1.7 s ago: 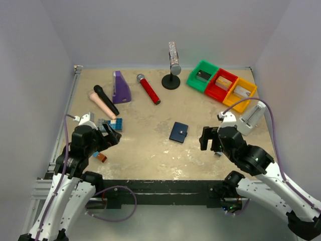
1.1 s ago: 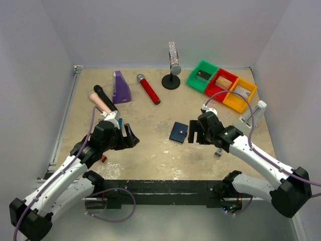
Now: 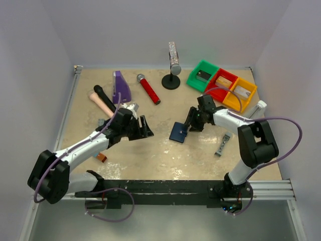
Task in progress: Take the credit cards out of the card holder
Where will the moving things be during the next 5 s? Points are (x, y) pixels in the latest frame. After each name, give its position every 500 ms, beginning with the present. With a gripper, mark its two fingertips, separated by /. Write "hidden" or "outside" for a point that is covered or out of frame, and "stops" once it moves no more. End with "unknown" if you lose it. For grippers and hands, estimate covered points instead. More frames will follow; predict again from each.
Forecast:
dark blue card holder: (179, 132) (179, 132) (176, 132) (174, 132) (172, 132) (176, 135) (179, 139) (173, 144) (167, 147) (164, 148) (161, 148)
robot's left gripper: (144, 136)/(153, 134) (156, 134)/(162, 133) (161, 137)/(165, 136) (163, 135)/(167, 135) (163, 136)/(166, 136) (159, 135)/(162, 134) (149, 142)/(156, 140) (149, 139)/(157, 140) (155, 143)/(159, 147) (158, 144)/(160, 148) (159, 145)/(159, 148)
robot's right gripper: (183, 127)/(189, 130) (182, 127)/(186, 129) (179, 125)/(183, 127) (178, 127)/(181, 129) (178, 127)/(178, 127) (180, 129)/(180, 129) (183, 133)/(183, 133) (175, 140)/(175, 140) (171, 141)/(171, 141) (168, 141)/(168, 141) (167, 141)/(167, 141)

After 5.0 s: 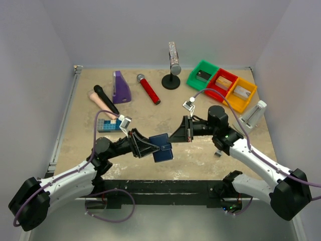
dark blue card holder: (161, 148) (161, 148) (160, 148) (160, 148) (160, 146) (157, 140) stops
robot's left gripper: (159, 145)/(159, 147) (158, 146)/(159, 147) (158, 145)/(159, 148) (158, 143)/(159, 145) (158, 140)/(159, 140) (153, 134)/(154, 134) stops
robot's right gripper: (167, 141)/(167, 141) (167, 140)/(167, 140) (167, 141)/(167, 141) (167, 141)/(167, 141) (171, 143)/(175, 141) (169, 142)/(179, 135) (162, 138)/(172, 132) (160, 138)/(169, 133) (160, 137)/(164, 134) (161, 137)/(161, 137) (162, 137)/(162, 137)

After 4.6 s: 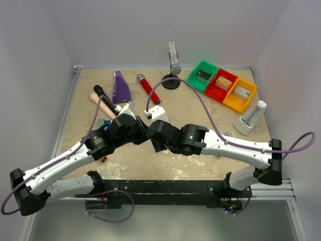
robot's right gripper: (161, 137)/(161, 137) (162, 137)/(162, 137) (163, 136)/(163, 136) (177, 133)/(177, 133) (168, 137)/(177, 132) (159, 141)/(167, 135) (159, 140)/(164, 136) (159, 139)/(163, 137) (159, 139)/(160, 139) (162, 142)/(164, 141) (170, 143)/(172, 142)

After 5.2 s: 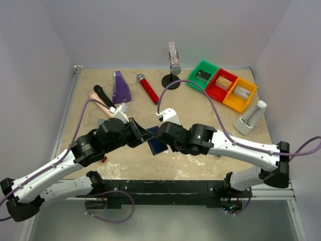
dark blue card holder: (156, 141) (155, 146) (156, 148) (160, 157) (159, 159) (158, 162) (158, 162) (158, 163) (158, 164) (160, 164) (166, 159)
robot's left gripper: (153, 136)/(154, 135) (152, 141)/(154, 141) (154, 143)/(155, 143) (158, 152)/(158, 153) (157, 154)/(156, 155) (156, 156)/(155, 157) (156, 156)/(155, 158) (156, 156)/(155, 158) (156, 158)/(155, 159) (158, 158)/(157, 159) (158, 139)/(155, 151)
robot's right gripper: (173, 141)/(176, 139) (174, 142)/(181, 138) (162, 152)/(169, 145) (167, 152)/(173, 145) (168, 154)/(173, 146) (168, 154)/(172, 146) (169, 155)/(174, 146) (166, 155)/(170, 147) (161, 160)/(165, 151) (159, 159)/(160, 158) (167, 153)/(167, 153)

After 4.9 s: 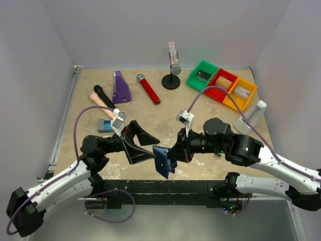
dark blue card holder: (164, 161) (171, 152) (170, 149) (164, 147) (159, 145) (152, 142) (149, 142) (152, 144) (154, 150) (153, 151) (158, 150)
robot's left gripper: (159, 142)/(155, 153) (162, 140)/(165, 148) (164, 141)/(167, 147) (163, 145)/(164, 146) (157, 141)/(158, 142) (145, 136)/(147, 136) (145, 136)/(146, 136) (144, 138)/(145, 138) (146, 144)/(147, 144) (146, 145)/(147, 145) (151, 145)/(153, 145)
robot's right gripper: (165, 155)/(165, 155) (177, 144)/(177, 144) (177, 146)/(177, 146) (175, 147)/(175, 147) (176, 149)/(190, 141) (161, 149)/(175, 139) (152, 147)/(168, 138) (160, 143)/(165, 140) (165, 148)/(165, 148) (167, 151)/(175, 145) (170, 148)/(176, 145)

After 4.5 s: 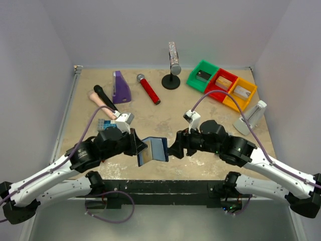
dark blue card holder: (153, 151) (158, 150) (163, 148) (167, 148) (166, 148) (165, 148) (160, 150) stops
robot's left gripper: (146, 145)/(147, 145) (152, 145)/(154, 145) (158, 145)/(159, 145) (160, 143)/(161, 143) (160, 144)/(161, 143) (151, 146)/(159, 145) (146, 141)/(153, 140) (156, 151)/(161, 150) (155, 150)/(159, 149) (154, 150)/(158, 149) (152, 150)/(156, 150)
robot's right gripper: (167, 150)/(176, 145) (170, 149)/(175, 145) (165, 149)/(167, 148) (164, 145)/(165, 145) (166, 151)/(167, 151) (166, 152)/(167, 152) (165, 154)/(167, 154) (165, 157)/(167, 157) (165, 148)/(168, 148) (157, 140)/(160, 139) (163, 146)/(165, 146)

